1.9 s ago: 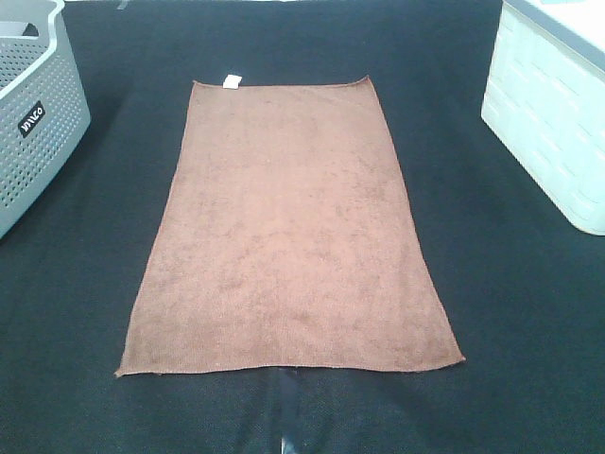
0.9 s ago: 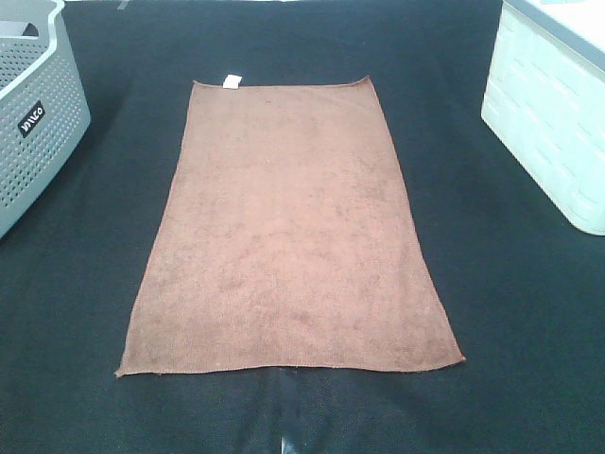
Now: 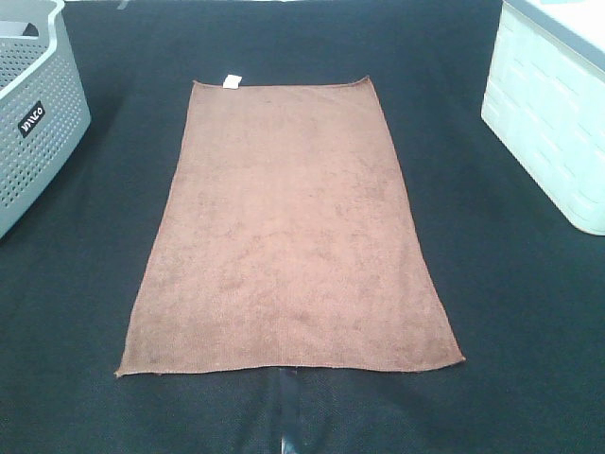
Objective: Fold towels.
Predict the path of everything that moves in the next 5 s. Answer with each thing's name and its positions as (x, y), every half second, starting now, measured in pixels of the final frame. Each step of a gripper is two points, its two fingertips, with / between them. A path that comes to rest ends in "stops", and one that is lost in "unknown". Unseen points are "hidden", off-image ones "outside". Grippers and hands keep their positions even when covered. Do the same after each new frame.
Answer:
left gripper: outside outside outside outside outside outside outside outside (173, 304)/(136, 334) (195, 311)/(169, 330) (169, 332)/(162, 341)
right gripper: outside outside outside outside outside outside outside outside (405, 322)/(463, 339) (399, 319)/(435, 333) (416, 328)/(424, 333)

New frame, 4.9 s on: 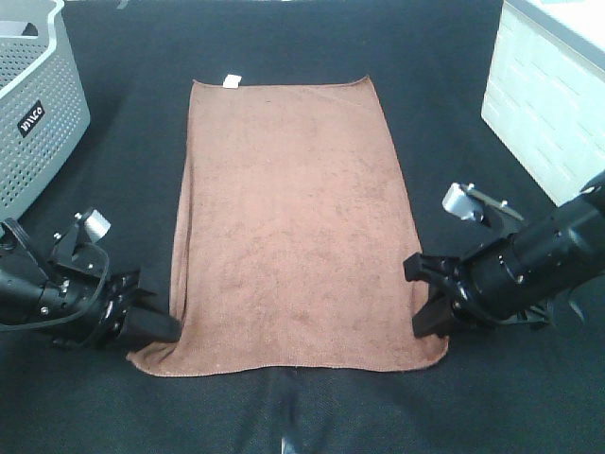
brown towel: (292, 240) (287, 250) (286, 290) (284, 279) (282, 233) (277, 196) (274, 172) (276, 163) (278, 168) stops
left gripper: (180, 329)/(172, 338) (141, 346)/(136, 353) (113, 422)/(108, 424) (123, 373)/(118, 378) (146, 242)/(142, 248) (160, 140)/(156, 146) (171, 89)/(167, 95) (182, 87)/(175, 94) (194, 97)/(168, 109) (195, 123)/(118, 136) (182, 146)/(132, 166)
right gripper: (415, 328)/(423, 332) (421, 334)/(428, 340) (447, 408)/(455, 416) (438, 352)/(444, 360) (397, 218)/(402, 224) (370, 134)/(376, 138) (364, 103)/(369, 107) (366, 108)/(377, 111) (360, 111)/(399, 114) (359, 138)/(414, 144) (365, 141)/(421, 153)

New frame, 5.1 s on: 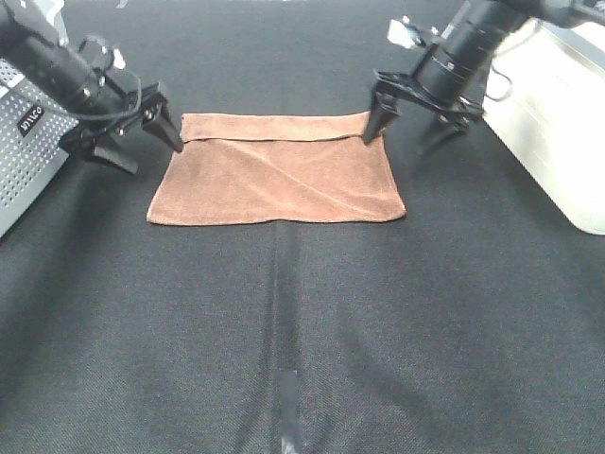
brown towel: (279, 170) (279, 170) (279, 170) (280, 170) (280, 179) (277, 216) (277, 223) (276, 190) stops
left gripper: (181, 149)/(135, 170) (178, 173)/(132, 194) (187, 180)/(142, 202) (190, 195)/(170, 204) (175, 209)/(169, 211) (147, 241)/(142, 244) (139, 227)/(134, 230) (155, 172)/(149, 175) (174, 165)/(168, 168) (193, 156)/(146, 173) (215, 166)/(156, 185)
right gripper: (366, 141)/(422, 153) (367, 171)/(417, 187) (366, 184)/(414, 202) (373, 197)/(394, 202) (388, 208)/(396, 206) (406, 258)/(414, 255) (409, 252)/(416, 251) (400, 184)/(407, 183) (388, 179)/(395, 178) (381, 165)/(420, 175) (380, 162)/(428, 172)

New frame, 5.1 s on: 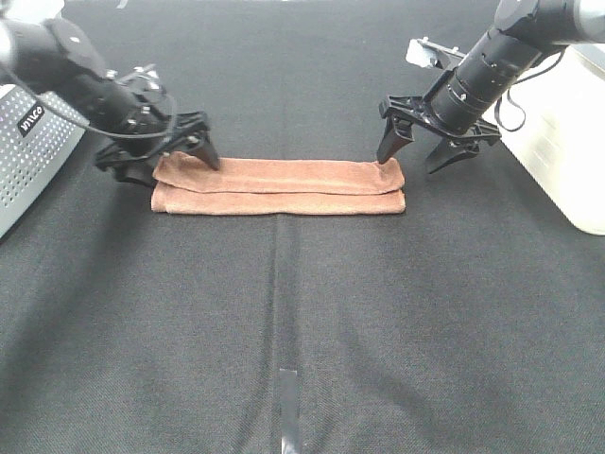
brown towel: (278, 186) (286, 188) (278, 184) (261, 174) (302, 173) (316, 183) (317, 184) stops
left gripper: (218, 167)/(159, 186) (209, 182)/(193, 185) (201, 163)/(188, 165) (195, 117)/(182, 119) (291, 120)/(278, 124) (348, 102)/(310, 133) (286, 77)/(249, 110) (254, 74)/(219, 105) (252, 84)/(215, 113) (244, 92)/(205, 115) (168, 32)/(117, 40)
right gripper: (380, 162)/(428, 171) (380, 162)/(428, 171) (382, 155)/(431, 165) (385, 142)/(434, 152) (388, 127)/(438, 138) (387, 124)/(438, 136) (303, 105)/(347, 131) (270, 119)/(310, 149) (300, 160)/(337, 188) (346, 158)/(387, 178) (371, 79)/(417, 102)

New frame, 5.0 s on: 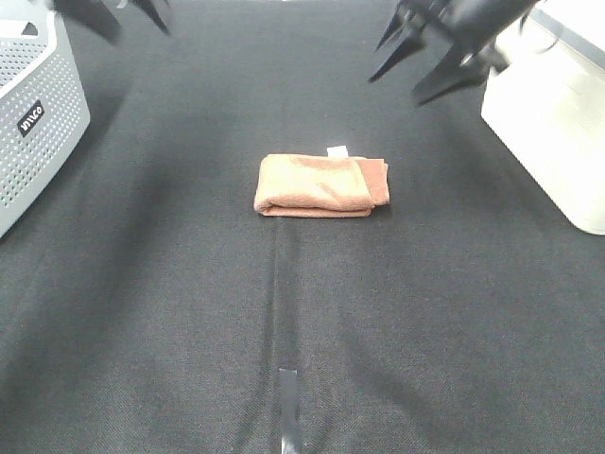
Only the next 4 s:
right gripper: (371, 79)/(417, 102) (451, 11)/(514, 24) (556, 65)/(603, 75) outside outside outside outside outside outside

